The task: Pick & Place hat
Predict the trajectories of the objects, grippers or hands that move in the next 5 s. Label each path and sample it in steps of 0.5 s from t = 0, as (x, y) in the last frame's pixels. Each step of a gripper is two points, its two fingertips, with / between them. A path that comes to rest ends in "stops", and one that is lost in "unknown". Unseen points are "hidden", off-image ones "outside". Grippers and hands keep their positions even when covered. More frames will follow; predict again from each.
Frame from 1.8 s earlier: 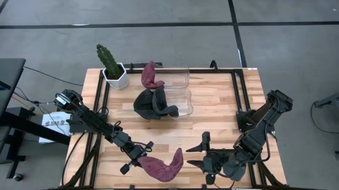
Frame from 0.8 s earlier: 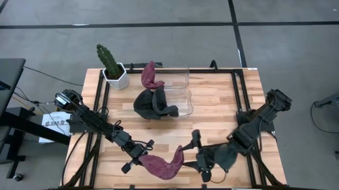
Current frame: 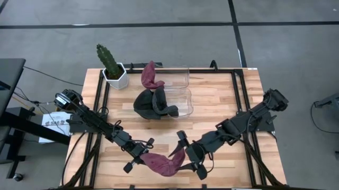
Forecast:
maroon fabric hat: (164, 164) (165, 163) (167, 163) (171, 153) (177, 128) (182, 98) (181, 74) (175, 74) (177, 70) (175, 71) (166, 74)
robot's left gripper: (154, 167)/(154, 168) (154, 167)/(154, 168) (154, 167)/(153, 169) (162, 152)/(160, 157) (153, 150)/(152, 155) (136, 143)/(135, 148) (135, 141)/(133, 147) (135, 142)/(133, 147) (135, 142)/(134, 147) (138, 139)/(137, 144) (138, 140)/(136, 145)
robot's right gripper: (175, 170)/(169, 157) (173, 167)/(171, 162) (173, 165)/(173, 165) (174, 162)/(173, 162) (178, 140)/(178, 140) (182, 87)/(182, 87) (178, 63)/(178, 63) (171, 63)/(171, 63) (174, 58)/(174, 58) (171, 59)/(171, 59) (158, 71)/(158, 71)

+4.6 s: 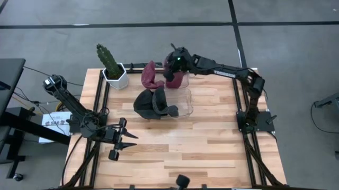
maroon fabric hat: (173, 72) (164, 74) (161, 75) (161, 76) (160, 76) (160, 77) (159, 78) (158, 79) stops
robot's right gripper: (167, 64)/(167, 64) (157, 71)/(157, 71) (153, 79)/(153, 79) (151, 86)/(152, 82) (150, 88)/(152, 82) (155, 88)/(157, 82) (154, 88)/(155, 84) (153, 89)/(153, 89) (155, 91)/(155, 88) (161, 88)/(162, 82) (184, 91)/(184, 87)

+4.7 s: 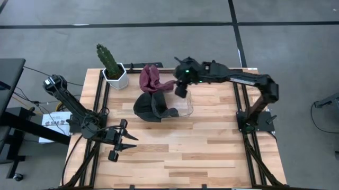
robot's left gripper: (138, 140)/(137, 146) (144, 132)/(143, 137) (142, 114)/(141, 118) (139, 114)/(138, 118) stops
robot's right gripper: (172, 83)/(174, 79) (194, 102)/(194, 99) (211, 113)/(211, 110) (213, 115)/(213, 112) stops

